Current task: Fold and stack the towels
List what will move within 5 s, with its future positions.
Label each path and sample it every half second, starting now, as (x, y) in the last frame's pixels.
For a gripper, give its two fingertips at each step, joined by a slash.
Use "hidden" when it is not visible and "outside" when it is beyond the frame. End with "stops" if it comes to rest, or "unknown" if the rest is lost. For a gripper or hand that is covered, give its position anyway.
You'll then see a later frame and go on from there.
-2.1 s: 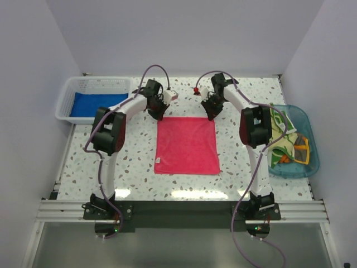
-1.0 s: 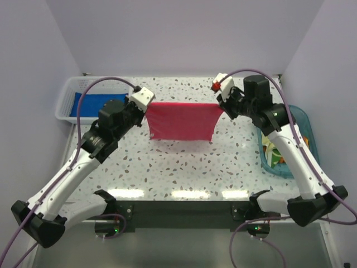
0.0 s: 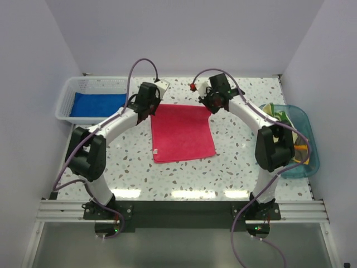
red towel: (182, 133) (183, 140) (184, 145) stops
robot's left gripper: (151, 106)/(151, 106) (151, 125)/(151, 125) (151, 137)/(151, 137) (151, 143)/(151, 143) (151, 150)/(153, 151) (143, 146)/(155, 148) (156, 152)/(163, 152) (151, 162)/(158, 161) (155, 140)/(161, 139) (153, 143)/(159, 142) (147, 136)/(159, 135)
robot's right gripper: (209, 109)/(209, 109) (213, 121)/(213, 121) (216, 133)/(216, 133) (215, 140)/(215, 140) (214, 146)/(216, 144) (210, 144)/(213, 142) (202, 153)/(205, 153) (209, 155)/(212, 155) (204, 132)/(205, 132) (207, 135)/(209, 135) (203, 138)/(206, 137)

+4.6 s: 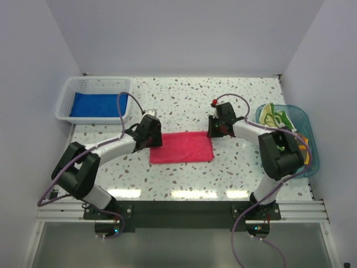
red towel: (181, 147) (182, 147) (183, 146) (186, 145) (188, 144) (190, 144) (190, 144) (189, 144) (189, 144) (187, 145) (186, 145)
robot's left gripper: (152, 142)/(161, 142) (139, 135)/(151, 133) (127, 141)/(140, 140) (122, 142)/(141, 141) (111, 143)/(129, 138) (110, 143)/(129, 138) (110, 144)/(129, 138) (110, 144)/(129, 138) (118, 145)/(135, 140) (140, 151)/(154, 143) (151, 153)/(164, 144)
robot's right gripper: (208, 135)/(210, 135) (205, 148)/(207, 147) (212, 150)/(213, 150) (200, 136)/(210, 133) (166, 161)/(175, 152) (164, 160)/(173, 151) (160, 162)/(166, 155) (160, 165)/(167, 158) (165, 160)/(165, 160) (165, 160)/(165, 160) (162, 158)/(162, 158)

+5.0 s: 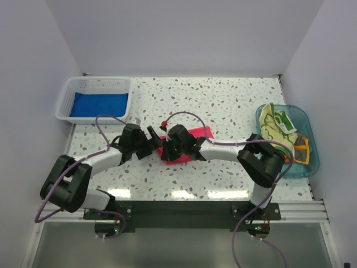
red towel: (186, 145) (186, 145) (177, 139) (164, 128) (141, 105) (129, 104) (117, 104) (107, 103) (104, 103) (100, 103) (97, 103)
robot's left gripper: (152, 152)/(165, 144) (160, 151)/(166, 146) (159, 149)/(160, 149) (146, 111)/(146, 111) (120, 89)/(120, 89) (98, 83)/(99, 83) (88, 86)/(88, 86) (81, 86)/(81, 86) (69, 94)/(84, 96) (79, 88)/(98, 85) (114, 118)/(134, 116)
robot's right gripper: (162, 158)/(162, 158) (161, 158)/(161, 158) (158, 160)/(166, 157) (173, 155)/(188, 146) (188, 164)/(203, 153) (193, 166)/(208, 155) (192, 165)/(207, 154) (192, 165)/(206, 154) (192, 165)/(206, 153) (208, 141)/(226, 135) (265, 119)/(283, 127)

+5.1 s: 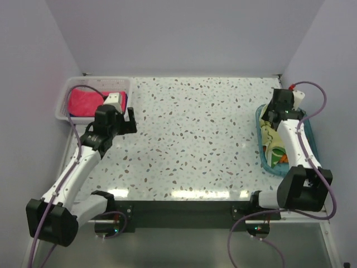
green and yellow patterned towel: (277, 133) (277, 134) (276, 135) (274, 127) (247, 85) (203, 102) (192, 139) (194, 149) (194, 149) (193, 150) (192, 158)
robot's left gripper: (116, 123)/(135, 122) (120, 132)/(139, 132) (121, 132)/(140, 132) (121, 132)/(140, 132) (121, 132)/(140, 132) (119, 132)/(138, 132) (123, 134)/(141, 134) (148, 123)/(166, 124) (171, 107)/(182, 109) (178, 127)/(186, 128) (170, 148)/(180, 149)
robot's right gripper: (271, 119)/(288, 127) (265, 116)/(280, 123) (272, 123)/(272, 123) (280, 98)/(280, 98) (253, 24)/(253, 24) (215, 90)/(215, 90) (195, 171)/(205, 161) (211, 127)/(221, 125) (207, 116)/(215, 115) (206, 119)/(213, 118) (200, 127)/(207, 124)

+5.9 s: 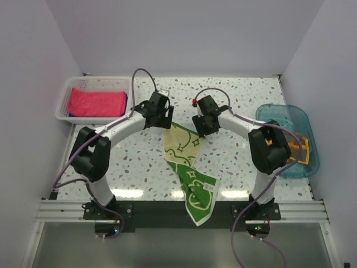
green and yellow patterned towel: (191, 170) (191, 170) (191, 170) (191, 169) (191, 158) (191, 89) (190, 102) (186, 120) (184, 128) (186, 126) (186, 132)
robot's left gripper: (152, 122)/(168, 124) (155, 115)/(169, 120) (156, 117)/(167, 122) (162, 120)/(168, 123) (164, 118)/(165, 118) (158, 60)/(159, 60) (153, 67)/(154, 68) (143, 76)/(144, 77) (157, 77)/(158, 77) (158, 86)/(158, 86) (159, 102)/(160, 102)
robot's right gripper: (200, 136)/(207, 134) (201, 138)/(204, 137) (202, 138)/(202, 138) (202, 138)/(202, 138) (204, 129)/(204, 129) (216, 69)/(216, 69) (226, 68)/(226, 68) (232, 78)/(232, 78) (213, 78)/(213, 78) (205, 87)/(205, 87) (210, 106)/(210, 106)

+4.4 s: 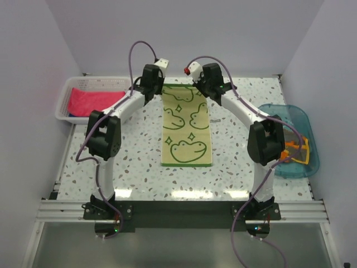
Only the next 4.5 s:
green and yellow patterned towel: (186, 126) (186, 132) (186, 136) (186, 141) (186, 143) stops
robot's left gripper: (157, 86)/(158, 87) (159, 98)/(160, 98) (159, 121)/(159, 122) (157, 126)/(158, 127) (161, 147)/(161, 147) (160, 149)/(161, 150) (159, 145)/(160, 145) (159, 150)/(160, 150) (156, 154)/(159, 155) (148, 159)/(160, 161)
robot's right gripper: (205, 87)/(205, 87) (209, 104)/(209, 104) (210, 122)/(210, 122) (210, 127)/(210, 127) (212, 142)/(212, 142) (211, 149)/(211, 149) (211, 143)/(211, 143) (211, 149)/(211, 149) (212, 153)/(213, 152) (206, 165)/(212, 161)

